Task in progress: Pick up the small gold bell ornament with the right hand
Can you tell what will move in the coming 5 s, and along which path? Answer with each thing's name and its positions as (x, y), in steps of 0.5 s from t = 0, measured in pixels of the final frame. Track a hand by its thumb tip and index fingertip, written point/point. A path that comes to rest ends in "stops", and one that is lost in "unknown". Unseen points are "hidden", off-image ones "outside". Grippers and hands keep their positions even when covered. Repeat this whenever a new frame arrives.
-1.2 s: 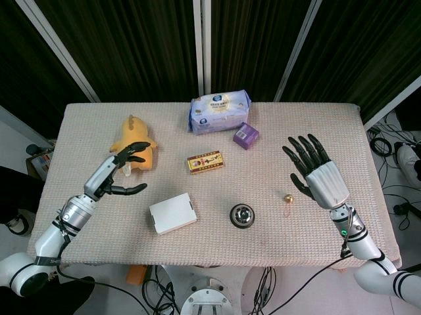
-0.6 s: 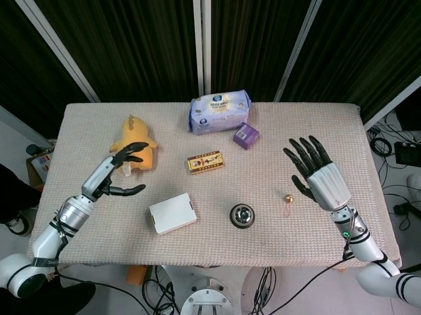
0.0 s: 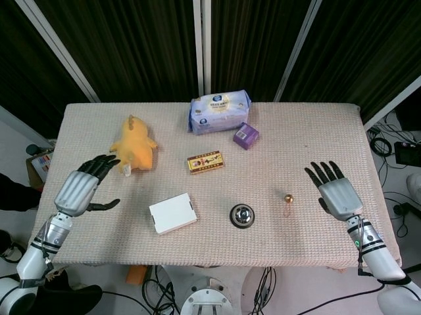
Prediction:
small gold bell ornament: (288, 199) (288, 199) (288, 199) (288, 199) (288, 199) (288, 200) (288, 200) (288, 200) (288, 197) (287, 190) (288, 178)
left robot hand: (119, 200)/(120, 161) (92, 218)/(88, 182) (91, 220)/(86, 184) stops
right robot hand: (320, 199)/(305, 169) (311, 207)/(296, 179) (292, 203)/(282, 186) (292, 201)/(287, 191) (291, 200)/(288, 192) (291, 199)/(288, 193) (291, 198)/(289, 195) (291, 198)/(289, 195) (291, 195)/(289, 192) (290, 188)/(289, 186) (293, 177)/(291, 174)

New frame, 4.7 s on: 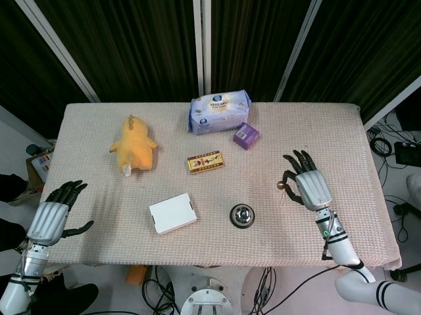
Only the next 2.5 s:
small gold bell ornament: (281, 186) (293, 172) (297, 180) (297, 189) (296, 194) (296, 194)
right robot hand: (285, 186)/(284, 182) (297, 171)/(296, 169) (301, 179)/(299, 177) (300, 188)/(298, 186) (300, 195)/(295, 181) (303, 198)/(292, 166)

